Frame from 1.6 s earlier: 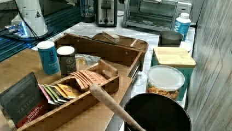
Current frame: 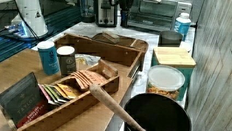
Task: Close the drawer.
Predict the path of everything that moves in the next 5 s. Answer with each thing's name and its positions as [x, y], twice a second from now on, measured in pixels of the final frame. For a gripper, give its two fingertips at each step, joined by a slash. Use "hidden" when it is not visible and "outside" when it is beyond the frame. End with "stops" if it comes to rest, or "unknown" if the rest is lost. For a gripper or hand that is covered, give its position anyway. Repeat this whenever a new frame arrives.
wooden drawer: [97, 56] [97, 56] [97, 56] [91, 61] [88, 64] hidden hidden hidden hidden hidden hidden
silver snack packet: [86, 61] [86, 61] [86, 61] [80, 66] [76, 68] hidden hidden hidden hidden hidden hidden
black robot gripper: [123, 27]/[125, 27] [118, 36]/[121, 36] [113, 44]/[116, 44] [107, 48]/[110, 48] [101, 53]/[103, 53] [94, 59]/[97, 59] [87, 66]/[90, 66] stops

